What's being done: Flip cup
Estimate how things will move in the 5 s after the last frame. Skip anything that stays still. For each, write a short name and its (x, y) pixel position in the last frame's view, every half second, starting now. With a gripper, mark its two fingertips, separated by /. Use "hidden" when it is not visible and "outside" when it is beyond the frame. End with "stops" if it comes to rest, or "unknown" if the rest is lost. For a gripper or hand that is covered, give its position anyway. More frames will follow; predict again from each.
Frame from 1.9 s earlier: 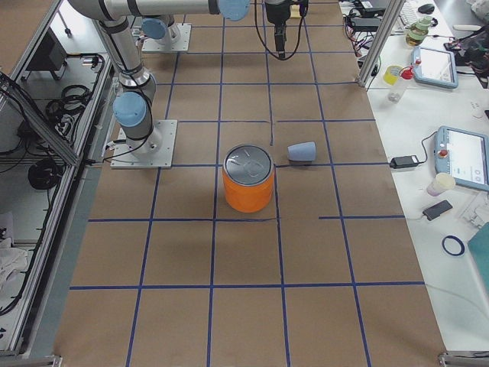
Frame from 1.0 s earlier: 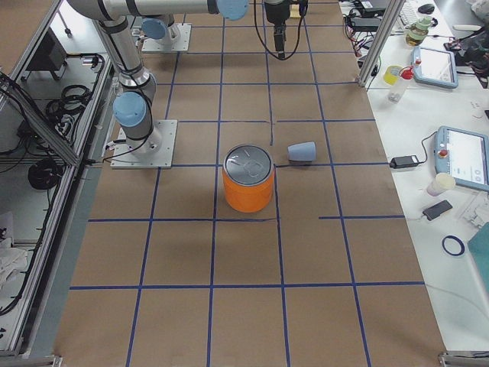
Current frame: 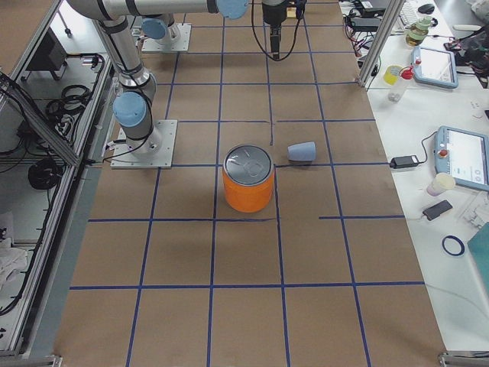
light blue cup: (302, 151) (302, 151) (302, 151) (302, 151) (302, 151) (303, 150) (301, 131) (297, 106) (294, 82) (287, 72) (280, 67)
robot's right gripper: (278, 43)/(277, 58) (285, 54)/(283, 70) (297, 90)/(297, 107) (306, 127)/(308, 145) (307, 142)/(309, 159) (306, 145)/(308, 160) (307, 124)/(315, 137) (298, 92)/(312, 99) (288, 77)/(304, 77) (275, 69)/(290, 66) (271, 69)/(285, 65)

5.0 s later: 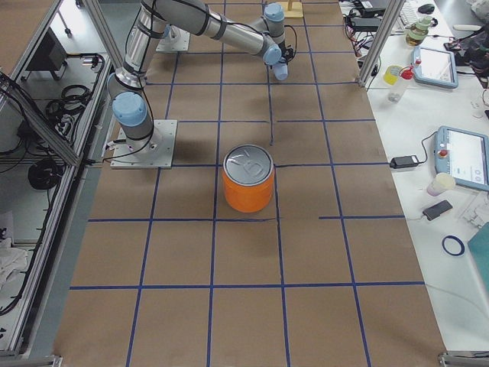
robot's left gripper: outside outside outside/(265, 1) (268, 14)/(269, 15) (273, 37)/(275, 33) (277, 50)/(280, 44) (280, 58)/(282, 51) (279, 62)/(282, 54) (279, 64)/(282, 57) (281, 62)/(283, 58) (282, 59)/(282, 59)
robot's right gripper: (271, 69)/(285, 65) (270, 69)/(287, 65) (274, 58)/(291, 55) (269, 48)/(289, 49) (263, 44)/(280, 53) (265, 41)/(272, 55) (262, 40)/(264, 55) stops

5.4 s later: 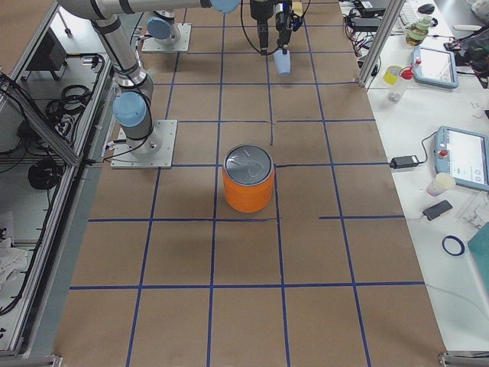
light blue cup: (282, 63) (287, 48) (291, 33) (294, 27) (294, 28) (293, 29) stops
robot's left gripper: (284, 55)/(285, 54) (288, 42)/(288, 42) (289, 30)/(289, 30) (291, 25)/(291, 26) (290, 28)/(290, 29) (288, 29)/(288, 29) (288, 26)/(286, 30) (285, 13)/(280, 22) outside/(270, 4) outside outside

